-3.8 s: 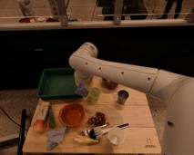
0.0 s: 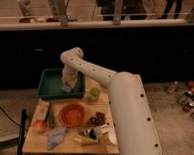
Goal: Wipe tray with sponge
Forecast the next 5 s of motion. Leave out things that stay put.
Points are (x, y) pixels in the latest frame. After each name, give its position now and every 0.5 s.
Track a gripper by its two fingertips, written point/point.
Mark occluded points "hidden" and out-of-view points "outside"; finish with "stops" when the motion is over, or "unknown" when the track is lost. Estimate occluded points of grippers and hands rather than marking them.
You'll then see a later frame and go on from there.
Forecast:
robot's right gripper: (69, 87)/(67, 86) (70, 87)/(68, 86) (70, 87)/(69, 87) (70, 89)/(69, 88) (71, 90)/(70, 90) (72, 89)/(71, 89) (71, 87)/(70, 87) (66, 89)/(65, 88) (67, 91)/(66, 90) (71, 88)/(70, 88) (70, 86)/(69, 86)

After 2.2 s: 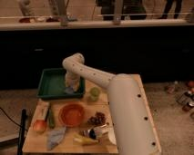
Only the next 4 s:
blue sponge: (69, 90) (71, 89) (68, 88) (63, 90) (69, 90) (70, 87) (68, 88) (65, 89) (67, 90)
robot's right gripper: (71, 90)/(70, 90) (72, 88)/(71, 88) (69, 87)/(68, 87) (65, 90)/(64, 90) (70, 90)/(69, 89) (72, 87)/(71, 86) (69, 86)/(68, 86) (66, 89)/(65, 88) (68, 90)/(67, 90)

